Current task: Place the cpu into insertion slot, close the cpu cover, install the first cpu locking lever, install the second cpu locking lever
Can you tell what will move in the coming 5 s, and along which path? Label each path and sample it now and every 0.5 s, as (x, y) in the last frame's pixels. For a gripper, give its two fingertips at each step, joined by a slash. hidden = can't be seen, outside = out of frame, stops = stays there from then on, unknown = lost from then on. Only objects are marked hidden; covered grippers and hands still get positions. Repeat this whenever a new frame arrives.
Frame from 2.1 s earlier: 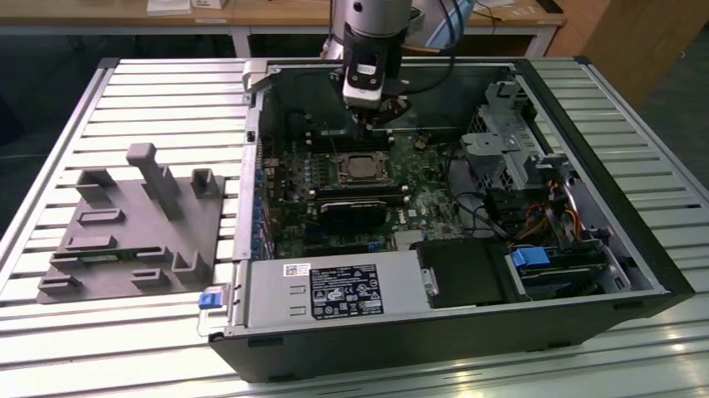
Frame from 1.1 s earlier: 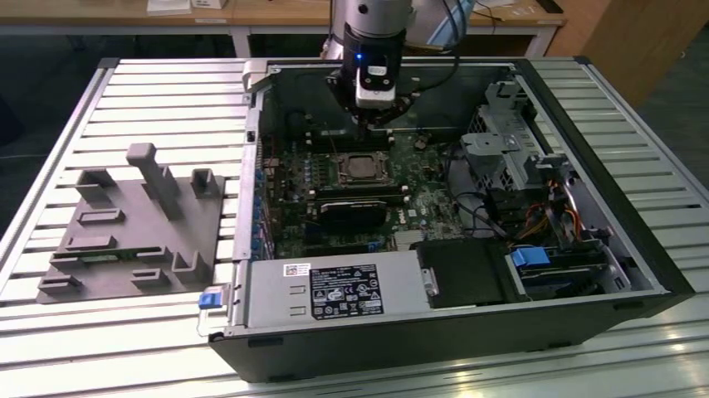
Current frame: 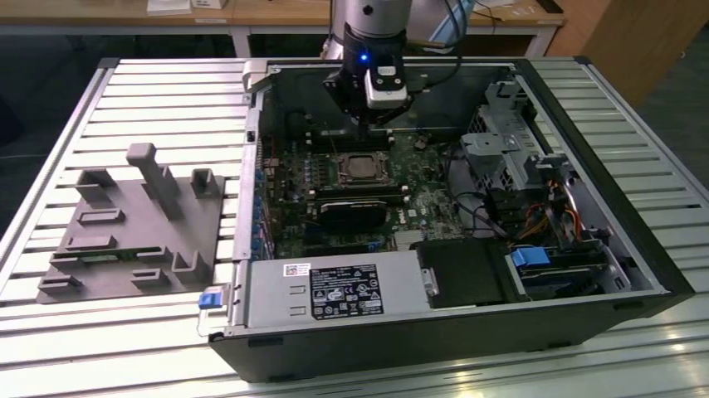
gripper: (363, 145)/(362, 145) (363, 145)/(362, 145) (363, 145)/(362, 145) (363, 145)/(362, 145) (363, 145)/(362, 145) (363, 144)/(362, 144) (361, 141)/(360, 141) (354, 142)/(353, 142) (350, 142)/(349, 142) (346, 142)/(345, 142) (342, 143)/(341, 143)

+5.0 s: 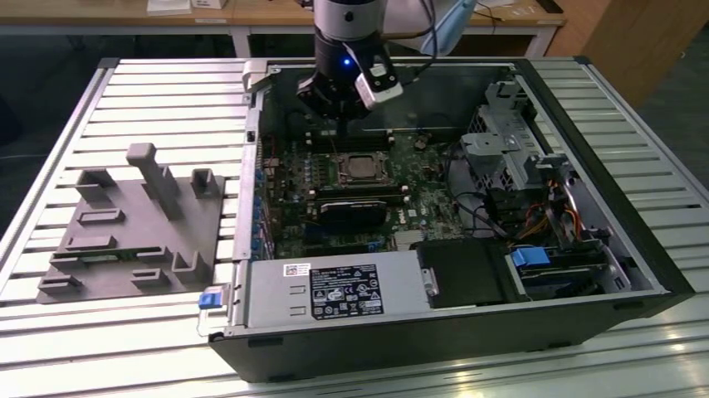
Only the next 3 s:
gripper: (342, 143)/(341, 143) (339, 143)/(338, 143) (336, 144)/(335, 144) (332, 144)/(331, 144) (329, 144)/(328, 144) stops

